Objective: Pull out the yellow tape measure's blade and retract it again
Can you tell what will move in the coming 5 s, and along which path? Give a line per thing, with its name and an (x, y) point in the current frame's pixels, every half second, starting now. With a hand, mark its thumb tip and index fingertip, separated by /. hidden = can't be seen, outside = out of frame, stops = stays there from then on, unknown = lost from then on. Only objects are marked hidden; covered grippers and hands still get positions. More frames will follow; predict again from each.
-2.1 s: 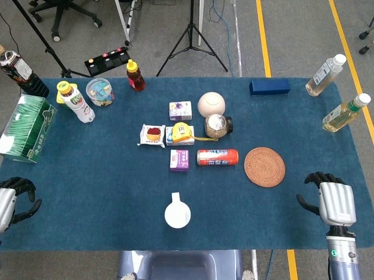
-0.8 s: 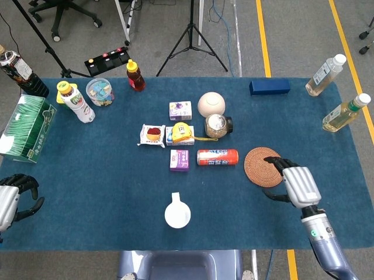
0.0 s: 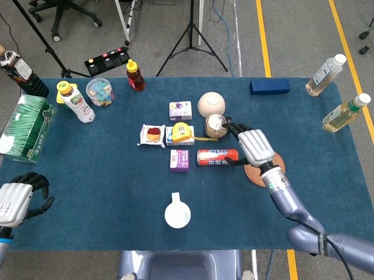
left robot hand: (53, 198)/(46, 198) (53, 198)/(46, 197) (50, 198)/(43, 198) (44, 199)/(38, 199) (40, 200)/(34, 201) (37, 202)/(30, 202) (36, 202)/(29, 202) (34, 203)/(27, 204) (34, 203)/(27, 204) (39, 200)/(32, 201) (58, 185)/(51, 185)
right robot hand: (226, 158)/(222, 125) (205, 149)/(199, 114) (192, 148)/(182, 115) (185, 148)/(173, 117) (180, 146)/(171, 117) (180, 145)/(173, 119) (182, 143)/(175, 120) (182, 142)/(176, 120) (181, 142)/(176, 120) (178, 141)/(175, 120) (179, 147)/(177, 125)

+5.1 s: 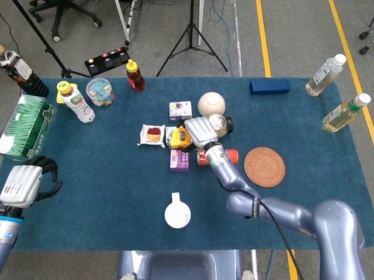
yellow tape measure: (180, 138) (190, 140) (191, 144) (186, 149) (183, 148) (181, 149) (180, 148) (180, 149) (179, 149) (177, 150) (176, 151)
left robot hand: (61, 182)/(55, 181) (88, 173)/(83, 168) (113, 169)/(107, 159) (127, 165)/(115, 152) (137, 160)/(127, 149) (144, 164)/(137, 149) (151, 164)/(145, 149) (158, 163)/(152, 146) (163, 162)/(157, 146) (167, 162)/(160, 146) (169, 162)/(163, 145)
right robot hand: (179, 149)/(178, 125) (189, 151)/(189, 127) (190, 155)/(190, 131) (185, 160)/(185, 136) (181, 159)/(182, 136) (180, 160)/(181, 136) (178, 159)/(180, 136) (178, 160)/(180, 136) (177, 160)/(180, 136) (176, 161)/(178, 137) (174, 162)/(176, 138)

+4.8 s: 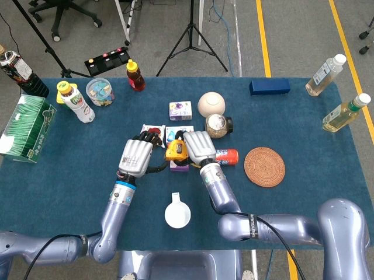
yellow tape measure: (176, 150) (176, 151) (176, 151) (177, 150) (179, 149) (179, 149) (180, 149) (180, 149) (183, 149) (184, 151) (188, 152)
left robot hand: (168, 162)/(162, 145) (169, 162)/(164, 145) (169, 162)/(164, 145) (166, 158)/(161, 144) (163, 153)/(158, 144) (159, 153)/(158, 145) (159, 152)/(159, 149) (156, 151)/(155, 149) (146, 153)/(145, 150) (134, 154)/(133, 150) (114, 154)/(114, 150)
right robot hand: (175, 162)/(176, 138) (174, 162)/(176, 138) (174, 162)/(176, 138) (175, 161)/(177, 137) (177, 160)/(179, 136) (177, 159)/(180, 136) (178, 159)/(180, 136) (179, 159)/(181, 136) (181, 160)/(183, 137) (183, 162)/(184, 138) (187, 163)/(188, 140)
passer-by's hand: outside outside outside outside outside (339, 52)/(342, 55) (301, 11)/(304, 14) outside outside outside outside

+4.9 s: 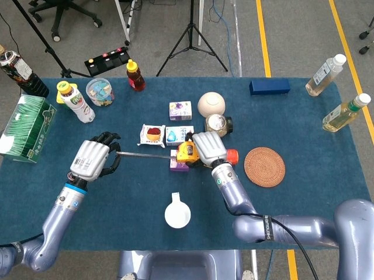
yellow tape measure: (188, 152) (191, 153) (196, 153) (199, 152) (200, 152) (197, 153) (192, 154) (188, 155) (182, 154) (189, 151) (209, 148)
left robot hand: (119, 154)/(118, 150) (97, 153)/(97, 150) (76, 149)/(76, 145) (53, 144)/(54, 140) (43, 143)/(43, 139) (65, 145)/(66, 141) (102, 148)/(103, 143) (130, 149)/(131, 145) (154, 152)/(154, 148) (148, 160)/(152, 129) (114, 159)/(115, 126)
right robot hand: (186, 163)/(188, 139) (191, 164)/(191, 140) (195, 164)/(195, 141) (199, 163)/(199, 139) (200, 163)/(199, 139) (196, 164)/(196, 141) (191, 166)/(192, 142) (186, 166)/(186, 142) (181, 166)/(182, 141) (187, 162)/(188, 138) (207, 159)/(209, 136)

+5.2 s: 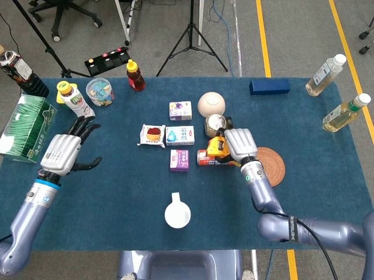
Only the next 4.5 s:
yellow tape measure: (217, 147) (211, 150) (199, 153) (193, 155) stops
left robot hand: (101, 158)/(100, 125) (82, 161)/(79, 129) (75, 162)/(72, 131) (74, 162)/(70, 130) (69, 161)/(65, 132) (62, 161)/(58, 136) (46, 167)/(41, 161) (44, 177)/(40, 173) (50, 191)/(45, 186) (52, 198)/(47, 193)
right robot hand: (216, 158)/(218, 135) (209, 161)/(210, 138) (198, 164)/(196, 141) (194, 165)/(191, 140) (198, 161)/(195, 135) (206, 154)/(206, 129) (245, 155)/(252, 146) (279, 162)/(289, 159) (300, 179)/(311, 177) (310, 191)/(322, 190)

